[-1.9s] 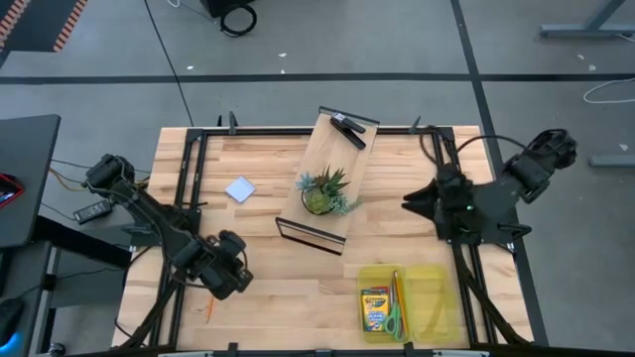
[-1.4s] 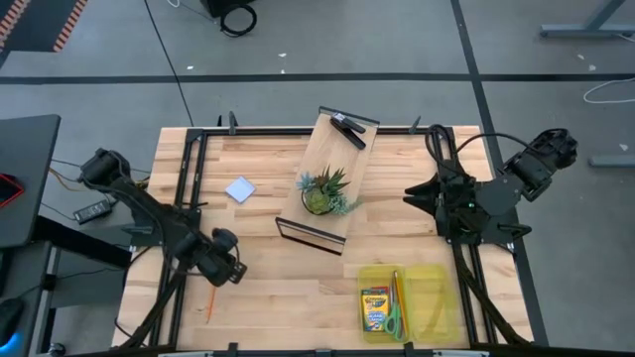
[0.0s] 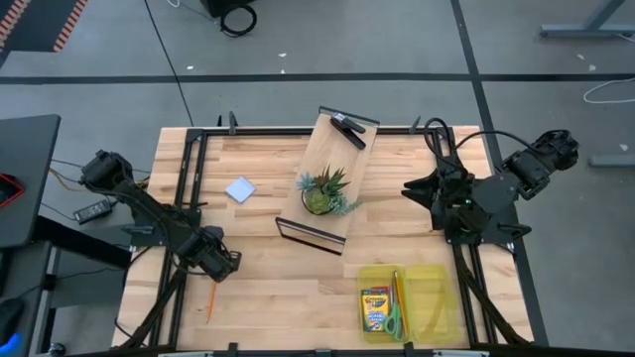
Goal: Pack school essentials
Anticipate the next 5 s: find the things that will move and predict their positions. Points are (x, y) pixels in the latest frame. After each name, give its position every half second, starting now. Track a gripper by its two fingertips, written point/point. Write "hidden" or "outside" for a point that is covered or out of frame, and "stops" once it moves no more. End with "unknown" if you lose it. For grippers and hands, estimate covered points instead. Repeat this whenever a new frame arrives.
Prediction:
orange pencil: (212, 294) (211, 293) (209, 293) (217, 292) (228, 290) (264, 267) (306, 231) (331, 201) (336, 197) stops
robot's left gripper: (217, 261)/(222, 262) (218, 261)/(220, 262) (220, 262)/(222, 262) (222, 264)/(223, 264) (245, 262)/(246, 263) (280, 244)/(281, 246) (316, 207)/(316, 208) (332, 172)/(332, 174) (336, 168)/(336, 170) stops
robot's right gripper: (402, 192)/(404, 186) (402, 192)/(404, 186) (402, 192)/(404, 186) (402, 192)/(404, 186) (402, 192)/(404, 186) (402, 192)/(404, 186) (399, 192)/(401, 185) (372, 195)/(374, 183) (341, 196)/(343, 184) (328, 187)/(329, 176) (326, 177)/(327, 172)

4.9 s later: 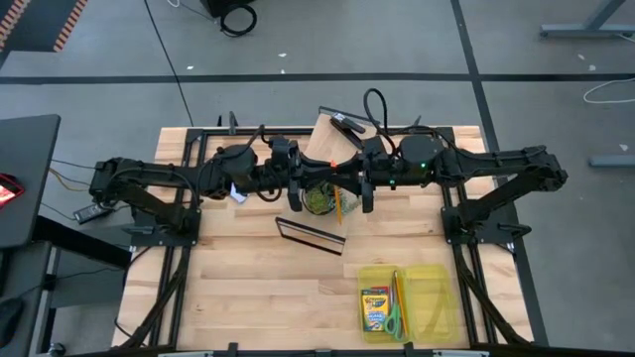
orange pencil: (336, 193) (342, 191) (347, 189) (360, 197) (376, 211) (385, 230) (386, 251) (388, 271) (392, 289) (395, 299) (396, 301)
robot's left gripper: (336, 167)/(336, 169) (335, 166)/(336, 170) (333, 159)/(335, 171) (333, 159)/(336, 172) (333, 160)/(335, 172) (333, 160)/(335, 172) (333, 160)/(335, 172) (318, 167)/(319, 181) (307, 169)/(308, 183) (307, 173)/(308, 186) (307, 174)/(307, 188)
robot's right gripper: (326, 178)/(327, 171) (326, 175)/(326, 174) (333, 172)/(333, 170) (349, 179)/(349, 177) (366, 196)/(366, 194) (372, 209)/(373, 208) (369, 232)/(370, 231) (372, 254)/(374, 253) (380, 272)/(382, 271) (387, 283)/(389, 282) (388, 282)/(390, 281)

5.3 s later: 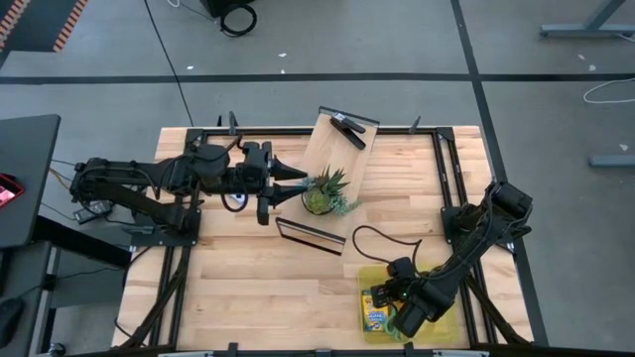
robot's left gripper: (307, 175)/(307, 188) (307, 175)/(307, 188) (303, 180)/(303, 192) (271, 203)/(272, 211) (256, 202)/(257, 207) (248, 204)/(248, 210) (246, 199)/(244, 209) (241, 195)/(238, 203) stops
robot's right gripper: (386, 288)/(388, 287) (388, 290)/(391, 289) (389, 291)/(395, 290) (386, 282)/(392, 281) (385, 253)/(390, 251) (390, 227)/(394, 224) (397, 210)/(400, 208) (399, 207)/(403, 204) (404, 199)/(408, 196) stops

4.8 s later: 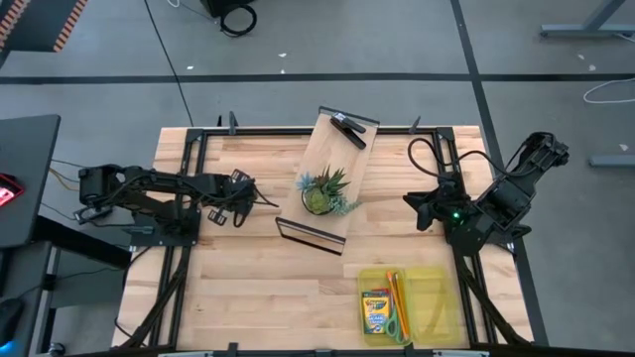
lavender sticky note pad: hidden hidden hidden hidden hidden hidden hidden hidden (280, 152) (297, 152) (314, 152)
robot's left gripper: (237, 195)/(236, 198) (238, 198)/(238, 199) (240, 191)/(237, 199) (239, 191)/(237, 197) (238, 192)/(237, 196) (240, 194)/(240, 194) (245, 186)/(245, 186) (256, 167)/(256, 167) (274, 155)/(274, 155) (294, 160)/(294, 160) (303, 160)/(303, 160)
robot's right gripper: (404, 197)/(408, 195) (403, 198)/(407, 196) (403, 198)/(407, 196) (402, 199)/(406, 197) (402, 199)/(405, 197) (402, 199)/(405, 197) (402, 199)/(405, 197) (402, 199)/(405, 197) (402, 199)/(405, 197) (397, 195)/(400, 191) (370, 182)/(374, 173)

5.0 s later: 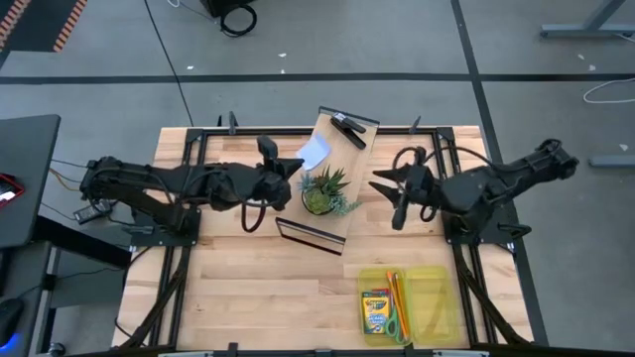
lavender sticky note pad: (314, 152) (319, 174) (324, 196) (327, 206) (329, 206) (330, 204) (333, 203) (352, 219) (359, 250) (368, 273) (373, 290)
robot's left gripper: (303, 160)/(303, 160) (312, 180)/(312, 180) (317, 200)/(317, 200) (318, 212)/(318, 212) (318, 214)/(318, 214) (319, 209)/(319, 209) (320, 198)/(319, 210) (308, 180)/(308, 195) (308, 193)/(308, 204) (313, 203)/(313, 213) (313, 206)/(313, 215)
robot's right gripper: (370, 182)/(374, 173) (351, 172)/(354, 159) (348, 186)/(348, 172) (349, 206)/(345, 192) (344, 209)/(339, 196) (342, 204)/(341, 203) (344, 203)/(343, 202) (359, 222)/(359, 222) (358, 250)/(358, 249) (374, 275)/(374, 274) (374, 282)/(374, 281)

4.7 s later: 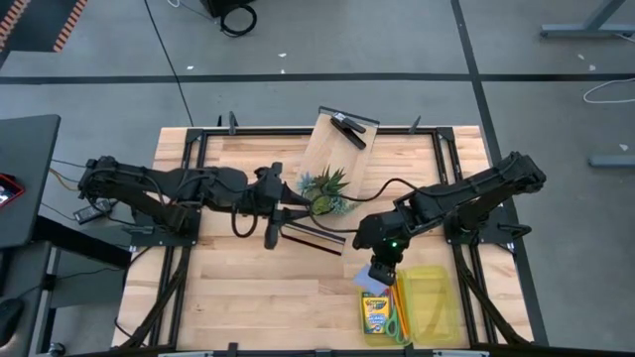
lavender sticky note pad: (372, 280) (374, 297) (375, 310) (377, 311) (382, 307) (383, 298) stops
robot's right gripper: (374, 279)/(374, 278) (371, 292)/(372, 292) (378, 310)/(378, 309) (377, 309)/(377, 309) (382, 305)/(382, 304) (383, 295)/(383, 294) (376, 295)/(376, 294) stops

